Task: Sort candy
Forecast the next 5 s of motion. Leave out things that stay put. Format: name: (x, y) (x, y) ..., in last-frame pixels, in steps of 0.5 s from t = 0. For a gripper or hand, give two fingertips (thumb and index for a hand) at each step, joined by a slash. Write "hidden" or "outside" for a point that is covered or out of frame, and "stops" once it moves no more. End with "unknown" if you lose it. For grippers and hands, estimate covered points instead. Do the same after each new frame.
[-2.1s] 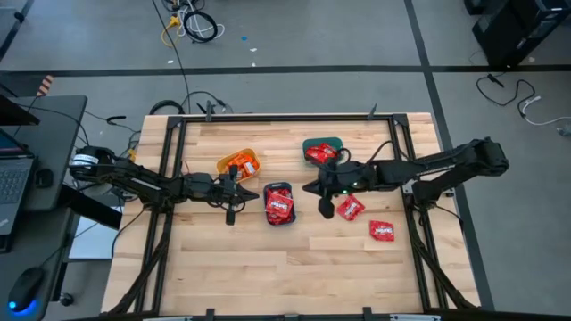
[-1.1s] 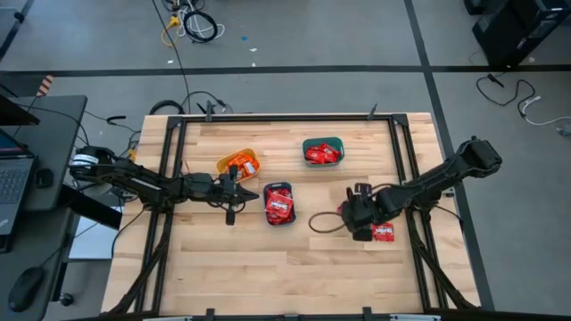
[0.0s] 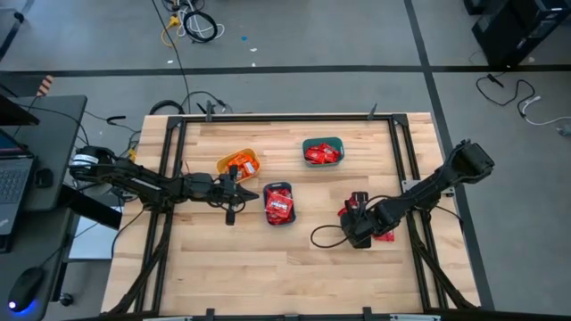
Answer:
red Skittles packet: (350, 209) (310, 207) (287, 208) (279, 210) stops
robot's right gripper: (349, 220)/(349, 220) (314, 217)/(314, 217) (287, 211)/(287, 211) (282, 221)/(282, 219) (289, 230)/(287, 215) (344, 234)/(346, 216) (365, 239)/(369, 224) (374, 241)/(375, 236) (357, 238)/(357, 238) (306, 218)/(306, 218) (279, 211)/(279, 211)

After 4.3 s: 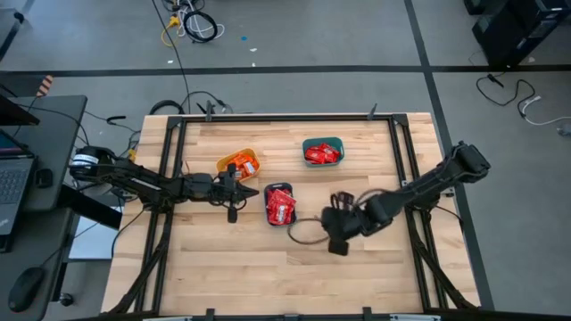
red Skittles packet: (282, 211) (282, 212) (281, 212) (281, 212) (281, 213) (280, 213) (281, 211) (279, 193) (278, 181) (278, 175) (277, 169)
red Skittles packet: hidden hidden hidden (274, 195) (276, 193) (277, 193) (277, 193) (274, 176) (273, 165) (273, 159) (273, 153)
dark gray container: (279, 204) (279, 204) (279, 204) (279, 204) (279, 204) (278, 204) (278, 204) (277, 187) (276, 174) (275, 169) (275, 163)
robot's left gripper: (259, 192)/(259, 192) (259, 192)/(259, 192) (259, 191)/(259, 191) (259, 191)/(259, 191) (259, 190)/(259, 190) (264, 206)/(264, 206) (261, 229)/(261, 229) (259, 203)/(259, 203) (254, 180)/(254, 180) (257, 161)/(257, 161) (256, 171)/(256, 171)
robot's right gripper: (328, 225)/(328, 225) (287, 213)/(287, 213) (275, 204)/(275, 204) (280, 200)/(280, 200) (285, 202)/(287, 197) (285, 215)/(286, 203) (288, 234)/(288, 234) (280, 210)/(280, 210) (278, 199)/(278, 199) (279, 195)/(279, 195) (280, 183)/(280, 183)

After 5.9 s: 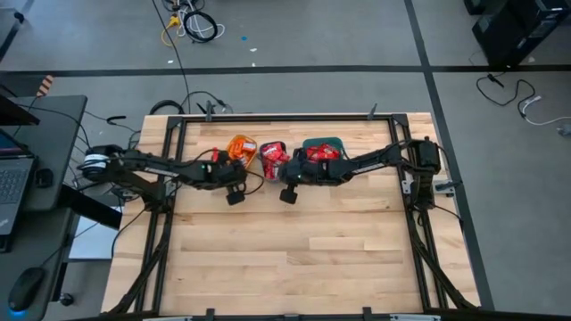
red Skittles packet: (277, 168) (277, 168) (277, 167) (276, 159) (276, 154) (276, 154) (277, 154) (277, 154) (277, 154) (276, 153) (275, 149)
red Skittles packet: (272, 152) (273, 152) (273, 152) (273, 143) (273, 138) stops
dark gray container: (275, 161) (275, 161) (275, 161) (275, 153) (275, 148) (275, 148) (275, 148) (275, 148) (275, 148) (275, 147) (274, 143)
yellow container: (240, 153) (242, 146) (243, 146) (242, 146) (242, 144) (243, 138) stops
robot's left gripper: (239, 176)/(239, 176) (251, 167)/(251, 167) (254, 165)/(254, 165) (241, 172)/(241, 172) (243, 165)/(243, 165) (247, 157)/(247, 157) (250, 160)/(250, 160) (264, 184)/(264, 184) (270, 187)/(270, 187) (276, 178)/(276, 178) (274, 158)/(274, 158)
robot's right gripper: (278, 175)/(278, 175) (276, 171)/(276, 171) (275, 186)/(275, 186) (274, 169)/(274, 169) (276, 168)/(276, 168) (314, 168)/(314, 168) (355, 162)/(355, 162) (337, 175)/(337, 175) (333, 173)/(333, 173) (350, 153)/(350, 153) (341, 159)/(341, 159)

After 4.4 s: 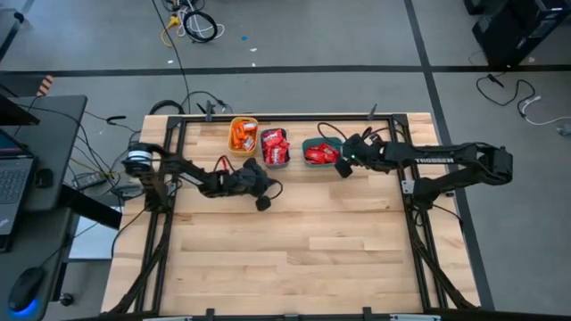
red Skittles packet: (277, 154) (276, 150) (275, 145) (274, 143) stops
red Skittles packet: (274, 138) (274, 134) (273, 131) stops
dark gray container: (275, 148) (274, 144) (274, 140) stops
robot's left gripper: (276, 182)/(276, 182) (276, 160)/(276, 160) (277, 157)/(277, 157) (284, 166)/(284, 166) (277, 179)/(277, 179) (275, 189)/(275, 189) (275, 189)/(275, 189) (275, 188)/(275, 188) (273, 183)/(273, 183) (284, 166)/(284, 166) (290, 157)/(290, 157)
robot's right gripper: (349, 152)/(349, 152) (344, 157)/(344, 157) (329, 173)/(329, 173) (333, 158)/(333, 158) (332, 137)/(332, 137) (327, 146)/(327, 146) (332, 131)/(332, 131) (335, 147)/(335, 147) (322, 180)/(322, 180) (326, 165)/(326, 165) (335, 153)/(335, 153)

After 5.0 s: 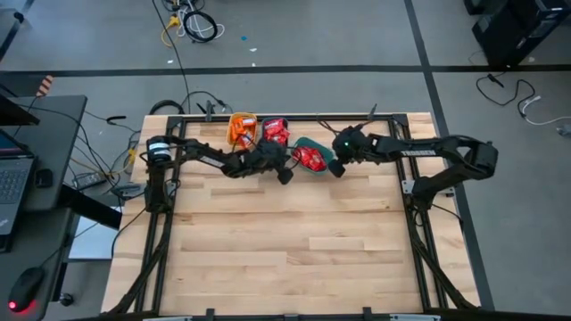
green container: (312, 155) (309, 165) (307, 172) (308, 173) (306, 167) (304, 156) (302, 144) (301, 135) stops
robot's left gripper: (290, 157)/(290, 157) (292, 155)/(292, 155) (293, 155)/(293, 155) (289, 146)/(289, 146) (273, 163)/(273, 163) (271, 164)/(271, 164) (271, 165)/(271, 165) (271, 166)/(271, 166) (269, 167)/(269, 167) (257, 170)/(257, 170) (244, 175)/(244, 175)
robot's right gripper: (335, 153)/(335, 153) (326, 180)/(326, 180) (322, 185)/(322, 185) (318, 186)/(318, 186) (311, 192)/(311, 192) (305, 177)/(305, 177) (302, 163)/(302, 163) (305, 152)/(305, 152) (302, 152)/(302, 152) (300, 162)/(300, 162) (322, 166)/(322, 166)

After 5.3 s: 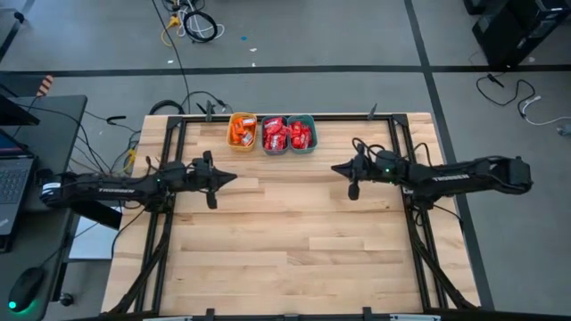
human hand: outside outside outside outside outside outside outside outside outside (0, 299)/(11, 287) (0, 288)/(16, 273)
robot's left gripper: (237, 176)/(237, 176) (230, 170)/(230, 170) (222, 170)/(223, 171) (223, 171)/(223, 171) (222, 168)/(222, 168) stops
robot's right gripper: (331, 167)/(331, 167) (342, 171)/(342, 171) (347, 171)/(347, 171) (357, 169)/(357, 169) (357, 163)/(357, 163) stops

